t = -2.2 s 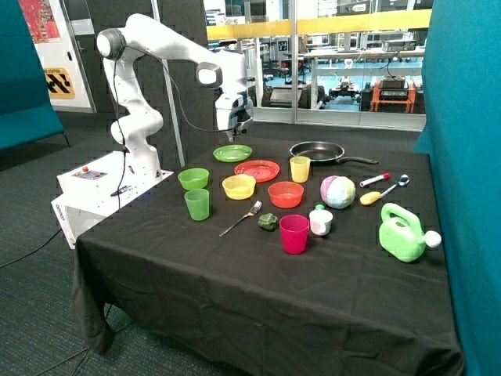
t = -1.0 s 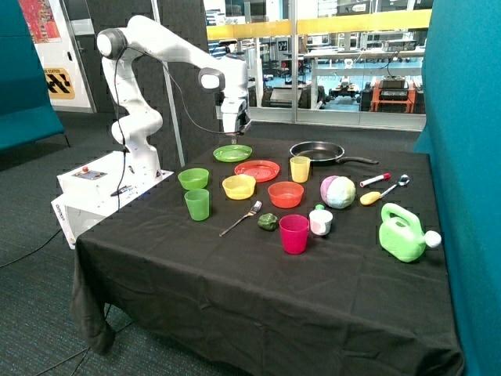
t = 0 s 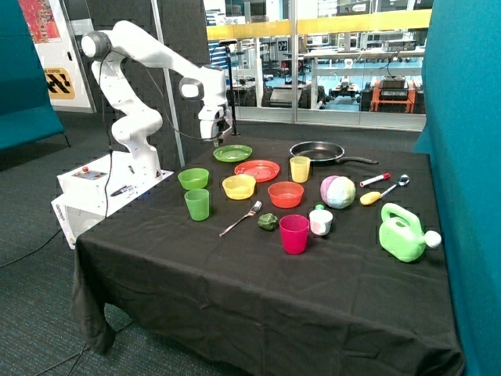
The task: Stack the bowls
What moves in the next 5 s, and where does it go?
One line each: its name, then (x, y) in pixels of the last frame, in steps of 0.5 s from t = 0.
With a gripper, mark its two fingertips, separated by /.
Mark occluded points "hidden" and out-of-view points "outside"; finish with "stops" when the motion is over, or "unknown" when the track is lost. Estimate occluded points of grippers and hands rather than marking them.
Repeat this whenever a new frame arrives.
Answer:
gripper: (218, 146)/(222, 144) (212, 155)/(216, 152) (204, 155)/(212, 150) (198, 156)/(206, 151) (194, 161)/(202, 156) (196, 167)/(204, 162) (198, 170)/(206, 165) (199, 174)/(207, 169) (201, 176)/(207, 172) (204, 175)/(205, 174) (205, 174)/(205, 173)

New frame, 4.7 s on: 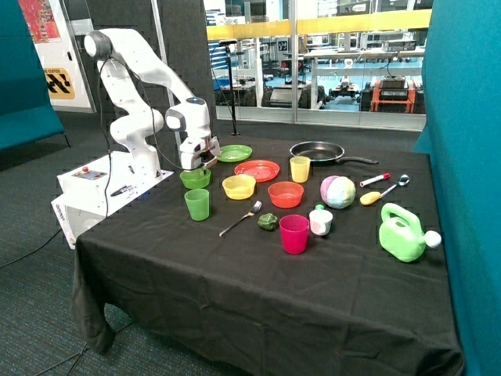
green bowl: (196, 179) (202, 172) (208, 165) (216, 159) (230, 159) (238, 165) (242, 174) (241, 179) stops
gripper: (204, 175)/(205, 174) (206, 171)/(206, 170) (212, 159)/(213, 159) (224, 152)/(224, 152) (238, 152)/(238, 151) (246, 159)/(246, 158) (250, 167)/(250, 167) (249, 172)/(249, 171) (248, 174)/(248, 174) (245, 173)/(245, 173) (243, 173)/(243, 173)

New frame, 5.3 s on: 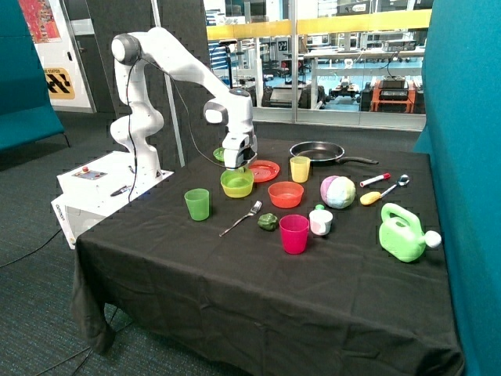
gripper: (243, 173)/(244, 172) (242, 174)/(246, 170) (246, 170)/(252, 164) (254, 167)/(260, 161) (265, 167)/(269, 162) (273, 172)/(277, 166) (279, 178)/(283, 172) (284, 185)/(288, 179) (286, 191)/(290, 185) stops

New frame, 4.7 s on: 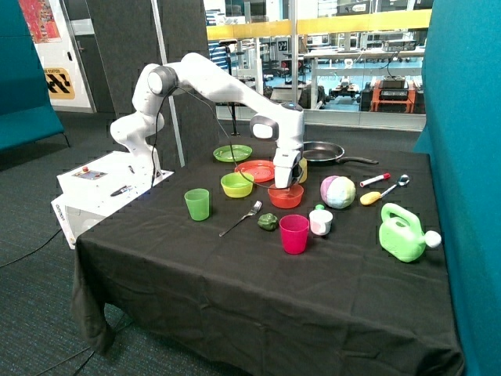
red bowl: (286, 194) (283, 195) (280, 193) (277, 189) (276, 179) (268, 167) (257, 158) (246, 157) (238, 159) (233, 162) (229, 165)
gripper: (288, 190)/(289, 188) (287, 189)/(287, 188) (284, 186)/(284, 185) (282, 181)/(282, 180) (280, 171)/(280, 171) (272, 159)/(272, 158) (262, 152)/(262, 151) (249, 150)/(250, 150) (243, 152)/(243, 152) (235, 156)/(235, 156) (237, 159)/(237, 159)

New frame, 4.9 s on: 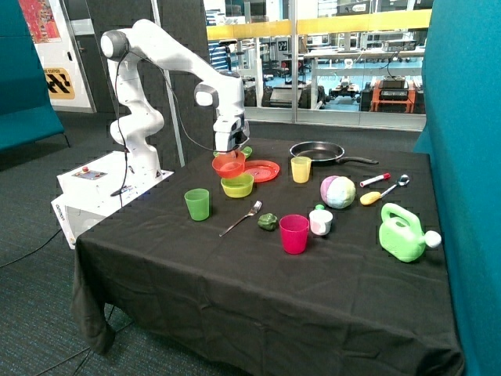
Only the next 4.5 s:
red bowl: (229, 164) (232, 169) (236, 174) (238, 176) (239, 178) stops
gripper: (235, 158)/(236, 158) (243, 163)/(243, 163) (245, 167)/(245, 167) (244, 169)/(245, 169) (245, 170)/(246, 170) (244, 172)/(247, 169) (244, 167)/(247, 164) (245, 162)/(248, 157) (248, 157)/(252, 150) (255, 154)/(257, 148)

